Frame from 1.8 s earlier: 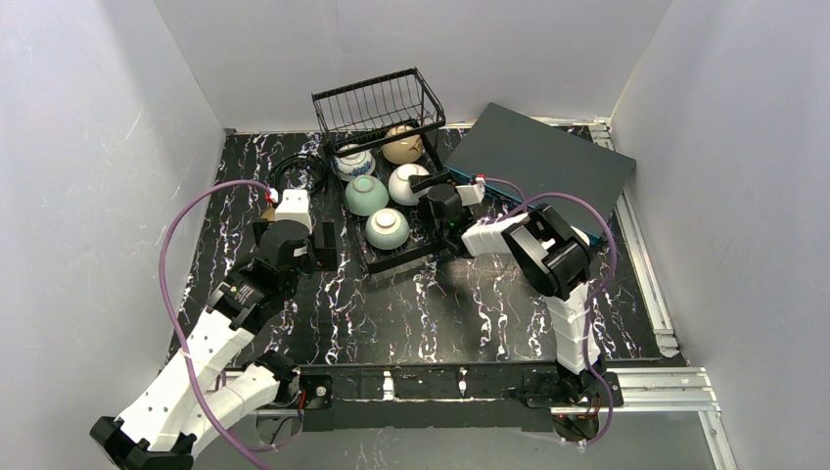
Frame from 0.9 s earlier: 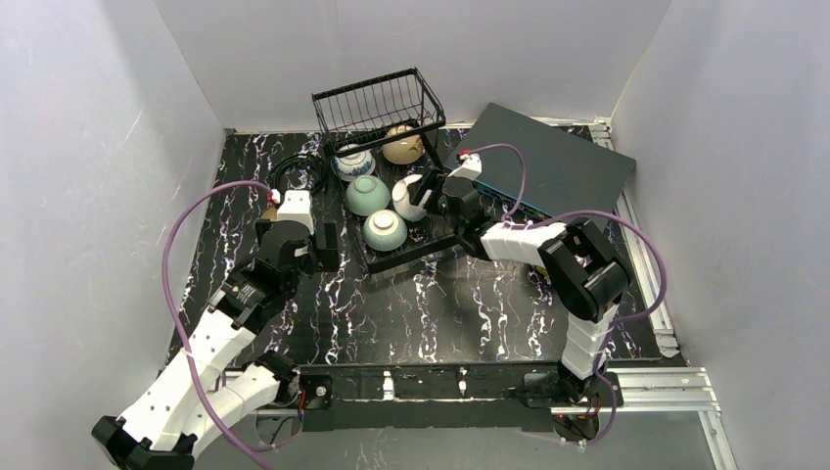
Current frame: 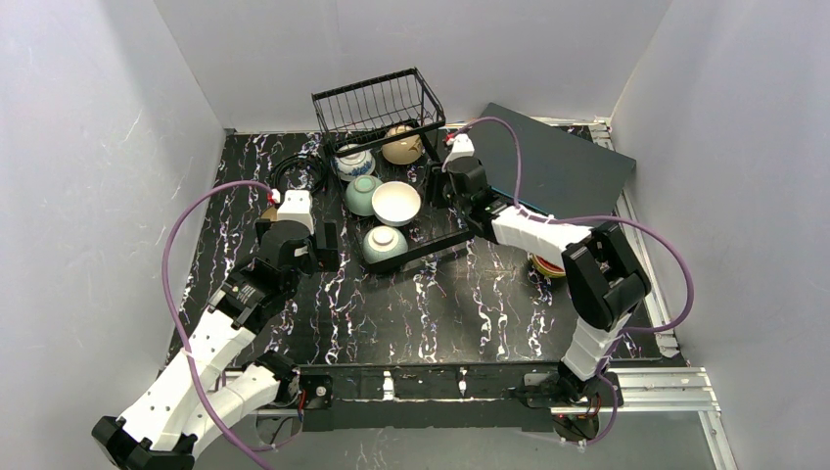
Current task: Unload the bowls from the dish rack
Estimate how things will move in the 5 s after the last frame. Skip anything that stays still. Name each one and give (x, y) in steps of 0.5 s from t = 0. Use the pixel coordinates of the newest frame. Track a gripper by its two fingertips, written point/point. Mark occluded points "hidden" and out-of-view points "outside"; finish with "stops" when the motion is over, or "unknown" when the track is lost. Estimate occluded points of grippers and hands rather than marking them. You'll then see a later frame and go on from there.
white bowl: (396, 203) (394, 203) (399, 203) (404, 208) (398, 229) (394, 249) (392, 257) (392, 258) (389, 257) (371, 245) (326, 220)
robot's left gripper: (289, 243)/(331, 246) (289, 243)/(331, 246) (289, 243)/(331, 246) (301, 246)/(341, 248) (324, 240)/(361, 241) (344, 248)/(373, 248) (358, 253)/(374, 254) (369, 258)/(369, 258) (364, 257)/(364, 258) (342, 246)/(343, 246) (296, 228)/(297, 228)
robot's right gripper: (418, 188)/(435, 186) (409, 201)/(426, 201) (416, 204)/(418, 204) (426, 199)/(428, 199) (424, 210)/(426, 210) (415, 244)/(418, 243) (414, 249)/(416, 248) (414, 249)/(416, 249) (403, 242)/(430, 235) (418, 241)/(456, 233) (434, 242)/(472, 235)

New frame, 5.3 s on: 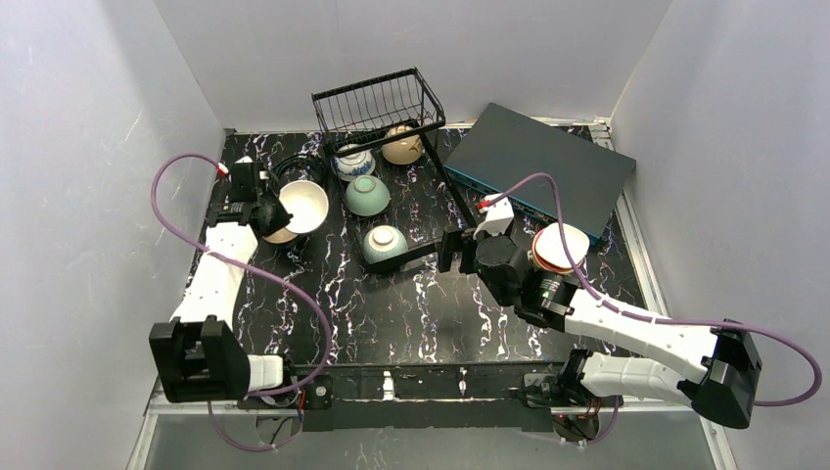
white bowl: (302, 206) (284, 204) (282, 211) (282, 216) (283, 218) (283, 218) (283, 218) (283, 218) hidden hidden hidden
robot's left gripper: (283, 223)/(283, 223) (270, 222)/(270, 222) (268, 230)/(268, 229) (261, 232)/(270, 225) (256, 226)/(261, 222) (260, 228)/(261, 228) (261, 226)/(270, 220) (273, 218)/(307, 204) (298, 223)/(333, 215) (310, 225)/(346, 220) (316, 226)/(351, 222)
robot's right gripper: (437, 242)/(475, 235) (436, 243)/(474, 236) (432, 249)/(469, 241) (430, 249)/(468, 240) (429, 250)/(466, 241) (428, 252)/(465, 242) (418, 252)/(454, 241) (417, 241)/(453, 226) (424, 232)/(457, 217) (422, 239)/(452, 223) (430, 244)/(461, 228)

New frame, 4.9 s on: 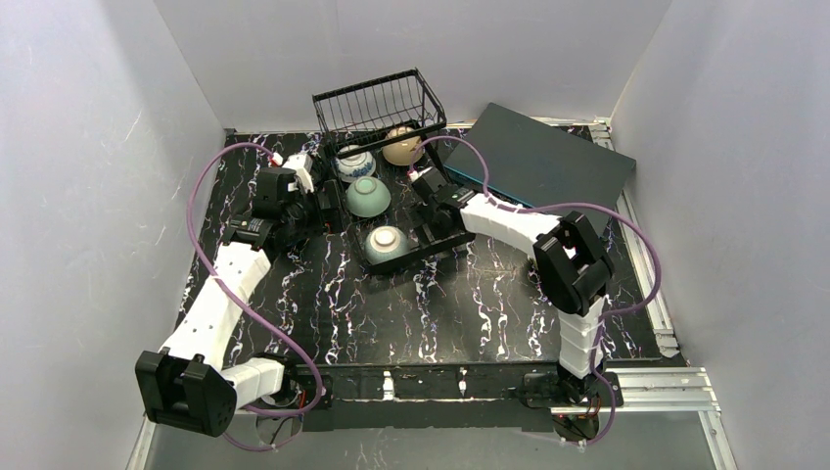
pale green bowl with white foot: (386, 245) (389, 251) (389, 251) (389, 251) (388, 251) (387, 250) (387, 249) (391, 249) (397, 246) (401, 243) (409, 238)
robot's right gripper: (428, 242)/(458, 227) (434, 247)/(465, 231) (404, 242)/(435, 232) (381, 235)/(411, 235) (385, 243)/(414, 246) (382, 241)/(410, 246) (384, 241)/(406, 247) (388, 240)/(408, 246) (398, 235)/(417, 240) (401, 233)/(420, 234) (404, 233)/(422, 223)

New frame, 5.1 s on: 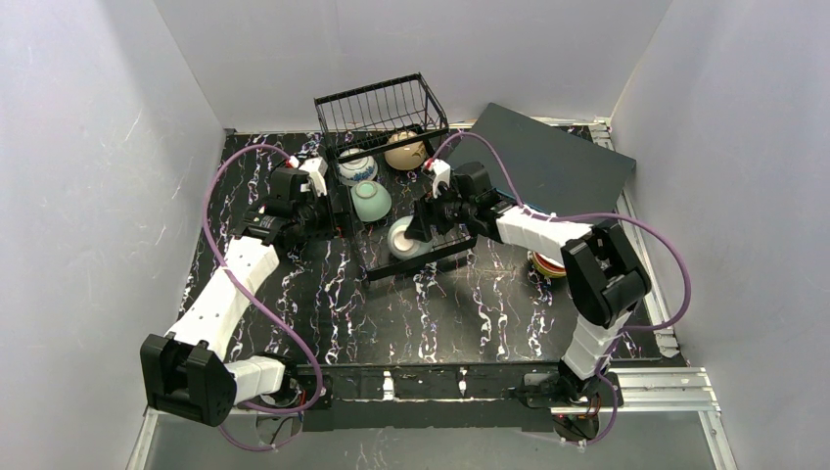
pale green bowl with white foot: (410, 238) (415, 226) (413, 226) (405, 249) (397, 262) (390, 260) (384, 258) (381, 256) (380, 255) (353, 242) (323, 231)
robot's left gripper: (329, 231)/(362, 228) (331, 237)/(364, 232) (329, 254)/(361, 243) (332, 255)/(362, 238) (342, 259)/(370, 242) (349, 263)/(372, 250) (361, 266)/(373, 259) (368, 276)/(375, 271) (367, 269)/(369, 268) (331, 247)/(333, 247) (308, 243)/(309, 242)
robot's right gripper: (405, 233)/(422, 221) (413, 229)/(424, 205) (415, 239)/(417, 207) (411, 272)/(407, 242) (401, 275)/(395, 248) (389, 279)/(381, 258) (386, 281)/(375, 263) (383, 278)/(373, 260) (380, 283)/(370, 266) (395, 283)/(391, 256) (417, 262)/(439, 229)

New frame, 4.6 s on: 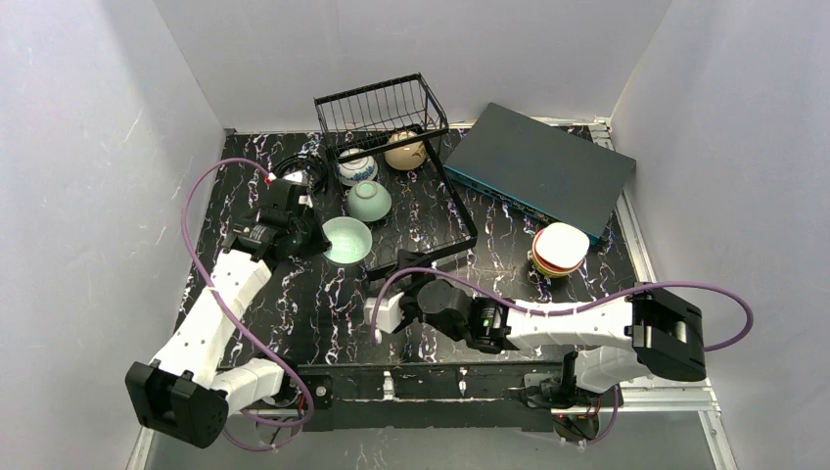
pale green bowl with white foot: (346, 239) (317, 230) (293, 217) (282, 209) (283, 213) (281, 216) (278, 217) (277, 217) (281, 215) stops
robot's left gripper: (326, 246)/(328, 245) (299, 241)/(301, 240) (274, 233)/(275, 232) (265, 223)/(266, 222) (266, 225)/(270, 221) (256, 225)/(268, 216) (256, 226)/(262, 221) (260, 232)/(260, 232) (264, 229)/(264, 229) (269, 227)/(269, 227) (270, 226)/(270, 226)
robot's right gripper: (399, 284)/(399, 252) (420, 259)/(447, 228) (429, 261)/(462, 238) (428, 264)/(461, 242) (429, 271)/(461, 248) (426, 273)/(457, 250) (425, 276)/(456, 253) (424, 277)/(455, 254) (422, 280)/(453, 257) stops

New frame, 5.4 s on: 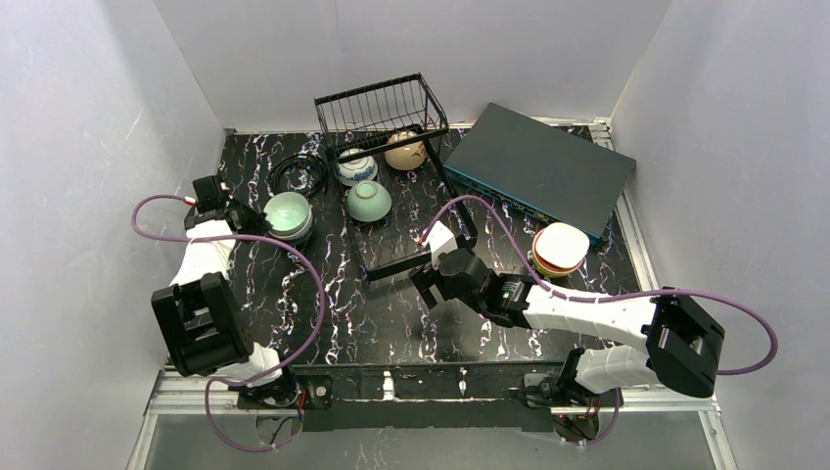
robot's left gripper: (271, 227)/(271, 227) (268, 236)/(276, 227) (258, 236)/(285, 214) (269, 216)/(305, 203) (297, 214)/(336, 216) (309, 216)/(347, 223) (327, 217)/(363, 231) (345, 227)/(378, 250) (361, 210)/(389, 236) (370, 201)/(390, 231) (379, 193)/(394, 220)
robot's right gripper: (420, 283)/(450, 260) (419, 283)/(449, 260) (426, 271)/(459, 250) (448, 233)/(485, 220) (461, 221)/(496, 213) (472, 232)/(506, 225) (480, 234)/(514, 229) (489, 225)/(525, 220) (518, 205)/(560, 202) (559, 219)/(606, 220) (568, 229)/(614, 234)

